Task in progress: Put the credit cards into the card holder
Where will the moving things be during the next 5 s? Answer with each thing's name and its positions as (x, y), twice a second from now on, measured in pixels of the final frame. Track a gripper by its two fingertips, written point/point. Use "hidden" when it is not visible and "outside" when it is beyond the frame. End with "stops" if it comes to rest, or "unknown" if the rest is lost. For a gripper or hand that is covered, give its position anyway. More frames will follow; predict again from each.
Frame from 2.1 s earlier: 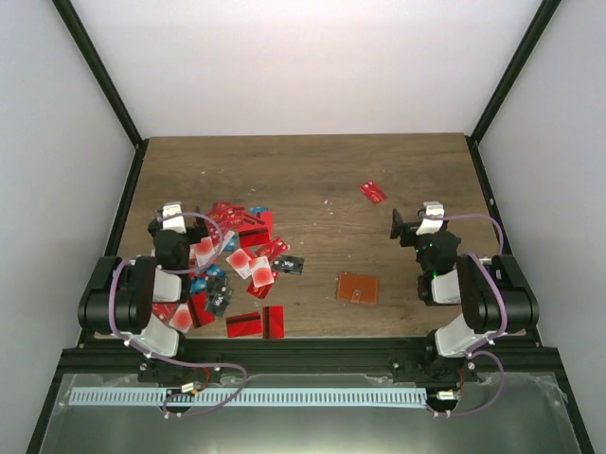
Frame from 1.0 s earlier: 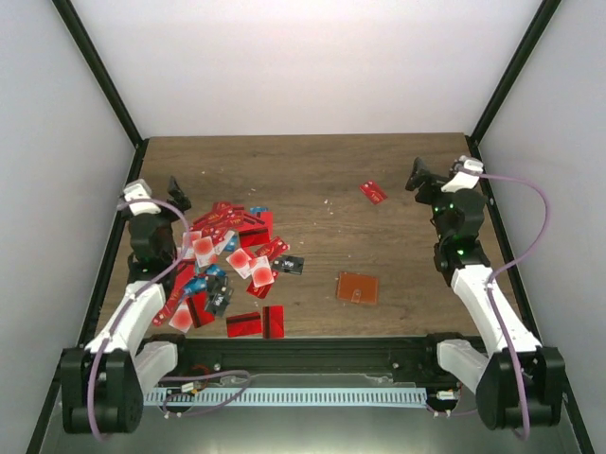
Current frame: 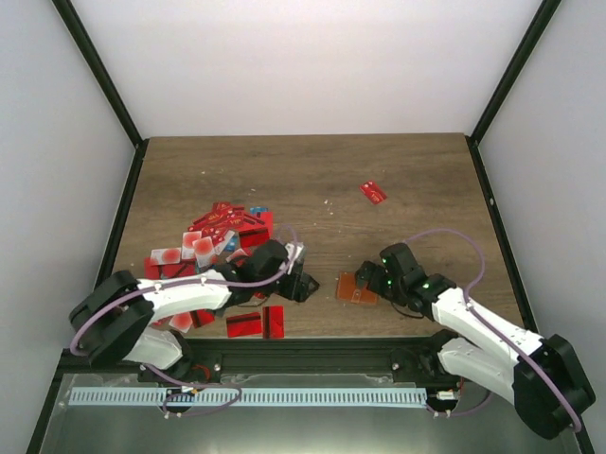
brown leather card holder: (357, 288) (357, 288) (362, 289) (363, 297) (361, 297) (349, 298) (338, 300) stops
robot's left gripper: (299, 278)/(318, 286) (332, 305)/(339, 308) (340, 288)/(345, 289) (331, 279)/(336, 281) (335, 295)/(341, 297) (319, 292)/(327, 295) (329, 290)/(337, 296) (332, 292)/(338, 297) (333, 293)/(334, 294) (333, 294)/(333, 294) (328, 296)/(328, 296)
robot's right gripper: (356, 274)/(385, 287) (359, 270)/(377, 274) (352, 288)/(364, 293) (356, 264)/(375, 270) (362, 288)/(377, 295) (343, 296)/(354, 302) (346, 296)/(358, 303) (351, 294)/(363, 301) (351, 294)/(364, 301) (347, 296)/(358, 303) (344, 296)/(355, 303)

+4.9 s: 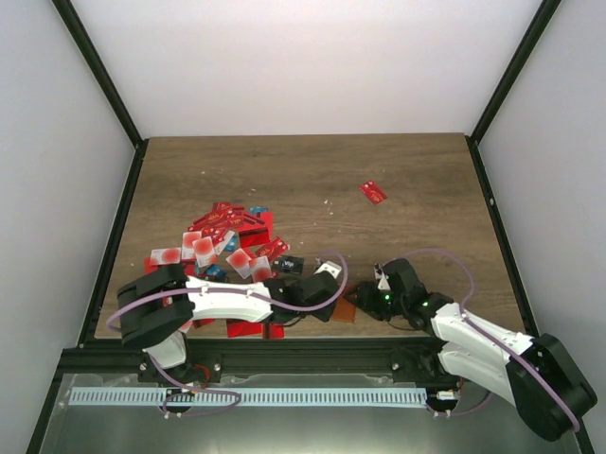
brown leather card holder: (341, 304) (327, 302) (314, 305) (305, 308) (295, 295) (299, 297) (289, 289) (266, 285) (267, 283) (276, 282) (324, 285)
robot's left gripper: (331, 297)/(331, 297) (313, 293)/(313, 293) (286, 300)/(286, 300) (283, 298)/(283, 298) (292, 282)/(292, 282) (303, 284)/(303, 284) (273, 269)/(273, 269) (252, 275)/(252, 275) (259, 269)/(259, 269) (274, 266)/(274, 266) (315, 266)/(315, 266)
robot's right gripper: (345, 297)/(356, 304) (345, 295)/(357, 301) (342, 288)/(357, 292) (295, 307)/(315, 303) (304, 291)/(324, 290) (318, 296)/(335, 299) (308, 300)/(322, 303) (289, 289)/(302, 292) (276, 287)/(287, 291) (282, 285)/(293, 289) (329, 253)/(341, 260)

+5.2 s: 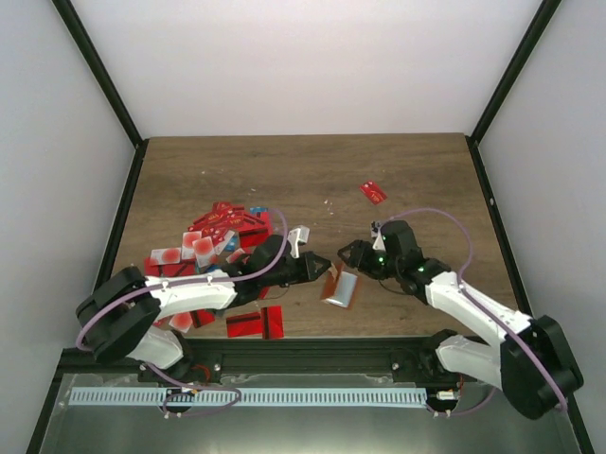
brown leather card holder: (341, 287) (299, 277) (295, 279) (293, 272) (286, 272) (281, 272) (279, 271) (290, 269) (310, 268) stops
black VIP card: hidden hidden (289, 265) hidden hidden hidden hidden hidden hidden (305, 248) (302, 247)
robot's left gripper: (330, 263)/(330, 263) (295, 264)/(295, 264) (288, 266)/(288, 266) (281, 260)/(281, 260) (282, 259)/(282, 259) (260, 263)/(283, 258) (249, 271)/(255, 269) (267, 269)/(272, 268) (305, 265)/(309, 264) (294, 281)/(303, 280) (283, 279)/(295, 279)
robot's right gripper: (339, 252)/(352, 259) (338, 280)/(346, 283) (318, 272)/(324, 274) (310, 275)/(313, 276) (299, 272)/(301, 273) (288, 268)/(291, 269) (274, 264)/(277, 265) (273, 265)/(275, 266) (305, 263)/(309, 264) (303, 270)/(310, 271) (295, 268)/(305, 269)

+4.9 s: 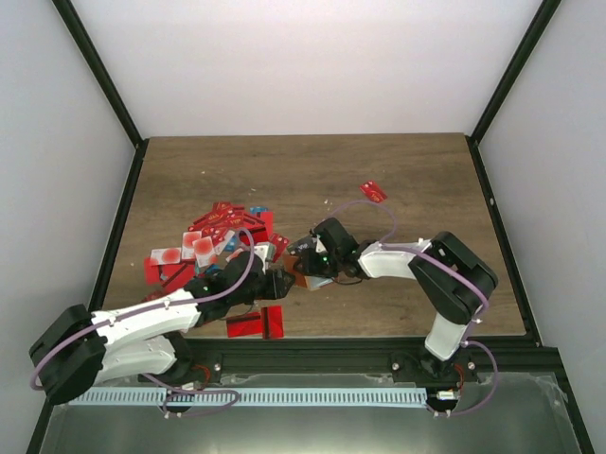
brown leather card holder: (310, 271) (314, 274) (317, 274) (321, 274) (325, 274) (328, 275) (329, 276) stops
robot's left gripper: (283, 279)/(295, 279) (290, 288)/(301, 289) (299, 286)/(301, 287) (303, 281)/(304, 281) (306, 282)/(307, 282) (307, 283)/(308, 283) (308, 284)/(308, 284) (310, 283)/(310, 283) (313, 284)/(313, 284) (312, 285)/(314, 286) (281, 279)/(300, 282)
robot's right gripper: (295, 268)/(305, 269) (301, 273)/(312, 274) (315, 256)/(326, 257) (323, 263)/(334, 264) (331, 275)/(341, 276) (337, 280)/(347, 281) (337, 283)/(347, 285) (336, 283)/(346, 285) (319, 277)/(328, 278) (319, 271)/(328, 272) (323, 271)/(333, 272)

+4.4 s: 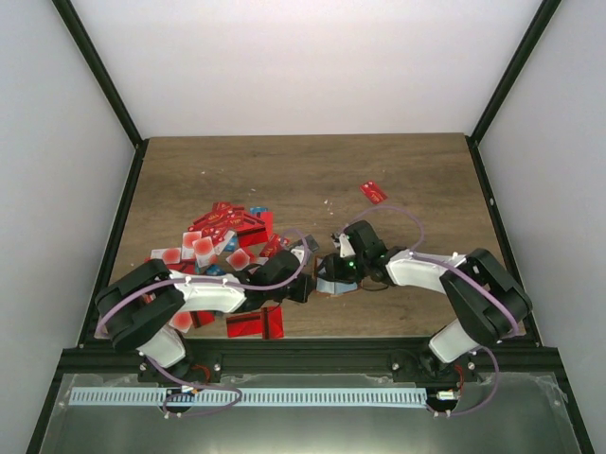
brown leather card holder: (335, 276) (334, 277) (333, 277) (331, 277) (329, 278) (328, 278) (327, 279) (327, 279) (326, 279) (325, 280) (322, 282)
red card with black stripe: (273, 322) (273, 322) (273, 322) (273, 322) (273, 322) (273, 322) (273, 322) (273, 321) (273, 312) (273, 286) (286, 264)
robot's left gripper: (315, 285)/(316, 285) (296, 280)/(310, 283) (259, 284)/(281, 285) (245, 322)/(265, 319) (252, 341)/(271, 337) (256, 343)/(272, 337) (261, 341)/(270, 337) (269, 339)/(270, 338) (270, 327)/(270, 327) (274, 305)/(274, 305) (284, 280)/(284, 280)

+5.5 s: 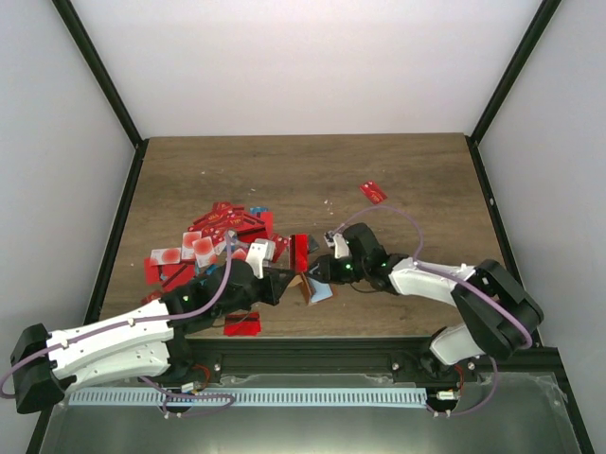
brown leather card holder: (316, 284) (315, 284) (316, 284) (316, 284) (316, 284) (315, 283) (321, 281) (334, 279) stops
red card with black stripe: (298, 253) (304, 246) (313, 250) (320, 253) (339, 251) (342, 264) (329, 269) (328, 270) (328, 275) (330, 278) (334, 276)
robot's left gripper: (294, 273)/(294, 273) (299, 268)/(299, 268) (306, 272)/(306, 272) (310, 275)/(310, 275) (301, 273)/(315, 279) (287, 281)/(295, 282) (301, 285)/(308, 285) (318, 279)/(323, 279) (298, 280)/(306, 281) (323, 283)/(330, 283) (323, 284)/(331, 284)
robot's right gripper: (305, 273)/(312, 273) (317, 260)/(324, 257) (320, 261)/(323, 252) (320, 258)/(320, 258) (337, 254)/(337, 254) (342, 268)/(342, 268) (326, 275)/(326, 275) (326, 273)/(326, 273) (329, 283)/(329, 283) stops

